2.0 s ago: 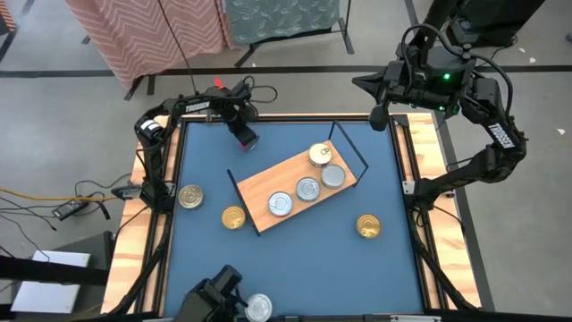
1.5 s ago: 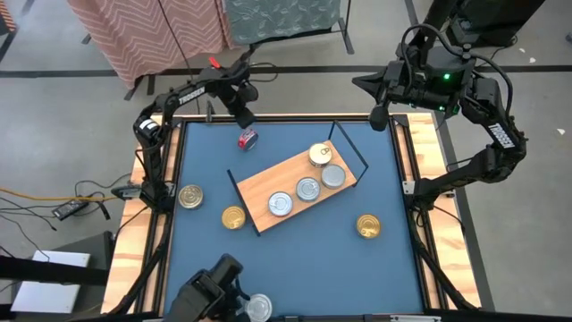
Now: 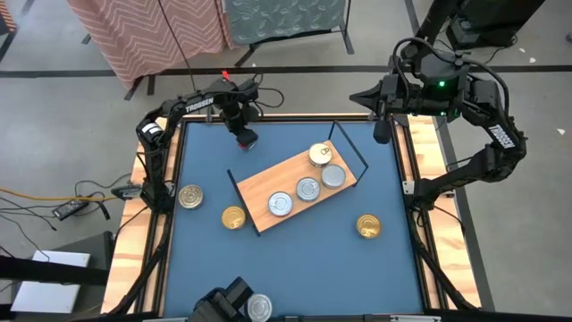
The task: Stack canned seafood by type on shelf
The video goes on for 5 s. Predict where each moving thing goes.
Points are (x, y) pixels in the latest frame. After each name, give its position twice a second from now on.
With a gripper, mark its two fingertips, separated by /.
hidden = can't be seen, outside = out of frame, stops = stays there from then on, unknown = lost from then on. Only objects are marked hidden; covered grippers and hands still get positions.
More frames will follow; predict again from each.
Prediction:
red-labelled seafood can: (248, 140) (248, 140) (248, 140) (251, 127) (258, 116) (274, 129) (271, 136) (270, 140) (274, 141) (279, 148) (282, 151)
robot's left gripper: (239, 136)/(246, 146) (243, 141)/(250, 149) (245, 141)/(248, 145) (244, 134)/(248, 139) (252, 115)/(256, 122) (273, 129)/(276, 138) (264, 141)/(265, 151) (266, 142)/(266, 153) (272, 144)/(272, 155) (277, 150)/(276, 162) (279, 156)/(278, 168)
robot's right gripper: (350, 99)/(350, 98) (349, 98)/(349, 97) (349, 98)/(349, 97) (349, 98)/(349, 97) (348, 99)/(348, 98) (321, 125)/(321, 124) (308, 136)/(303, 121) (295, 142)/(288, 118) (288, 146)/(278, 123) (282, 156)/(273, 133) (282, 161)/(273, 142)

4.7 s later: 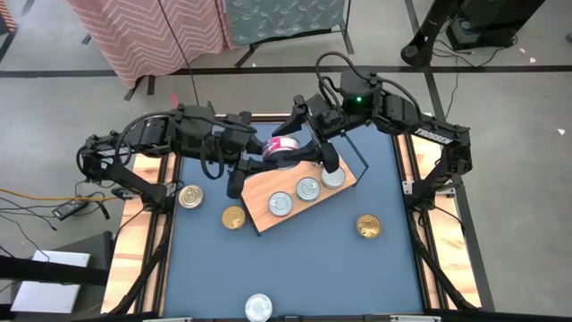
red-labelled seafood can: (282, 152) (282, 151) (282, 149) (282, 153) (286, 159) (290, 168) (289, 181) (288, 193) (286, 198) (284, 198) (281, 198)
robot's left gripper: (278, 155)/(277, 166) (279, 155)/(278, 167) (279, 153)/(278, 167) (257, 139)/(257, 154) (231, 126)/(232, 140) (230, 124)/(232, 138) (222, 118)/(225, 133) stops
robot's right gripper: (282, 158)/(272, 135) (281, 161)/(273, 145) (280, 159)/(275, 149) (282, 163)/(276, 153) (282, 163)/(280, 152) (284, 180)/(284, 170) (288, 187)/(290, 178) (288, 194)/(288, 185) (279, 206)/(279, 198) (280, 199)/(279, 191) (278, 201)/(277, 193)

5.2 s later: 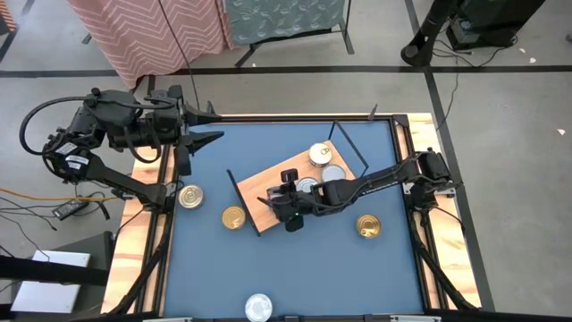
robot's left gripper: (222, 118)/(224, 133) (222, 119)/(224, 134) (222, 119)/(224, 134) (222, 119)/(224, 134) (222, 119)/(224, 134) (223, 121)/(224, 136) (222, 123)/(224, 137) (222, 123)/(224, 137) (223, 126)/(224, 141) (223, 126)/(224, 141) (231, 131)/(232, 146)

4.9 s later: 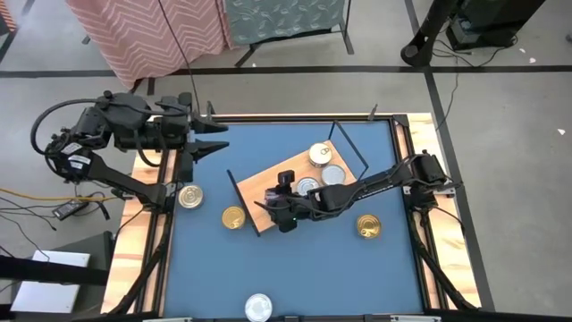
robot's left gripper: (229, 129)/(230, 144) (233, 131)/(234, 145) (233, 131)/(234, 145) (233, 135)/(234, 149) (233, 135)/(234, 149) (233, 135)/(234, 149) (233, 135)/(234, 149) (233, 135)/(234, 149) (234, 136)/(235, 151) stops

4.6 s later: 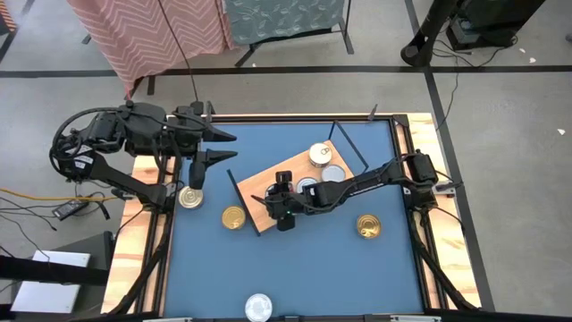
silver pull-tab can: hidden (285, 191) (289, 186) (292, 183) stops
robot's left gripper: (236, 139)/(237, 153) (236, 139)/(237, 153) (236, 139)/(237, 153) (236, 141)/(237, 155) (244, 152)/(242, 168) (286, 167)/(285, 181) (296, 168)/(296, 182) (296, 177)/(295, 195) (292, 157)/(292, 173) (291, 165)/(292, 172) (291, 167)/(292, 172)
robot's right gripper: (269, 204)/(268, 192) (266, 204)/(266, 190) (260, 201)/(260, 186) (269, 194)/(269, 180) (282, 162)/(287, 147) (298, 132)/(303, 116) (345, 131)/(348, 112) (365, 135)/(367, 118) stops

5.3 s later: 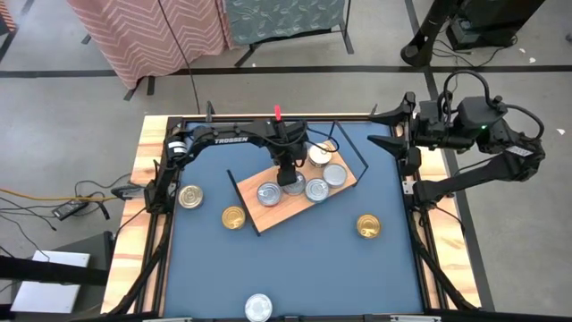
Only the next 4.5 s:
robot's left gripper: (291, 169)/(292, 174) (292, 170)/(292, 170) (292, 169)/(292, 170) (298, 162)/(298, 162) (292, 163)/(292, 163) (288, 168)/(288, 168) (290, 170)/(290, 170) stops
robot's right gripper: (367, 138)/(367, 119) (367, 138)/(368, 119) (368, 142)/(368, 123) (368, 143)/(367, 125) (353, 156)/(354, 143) (366, 138)/(366, 138) (372, 133)/(372, 133) stops

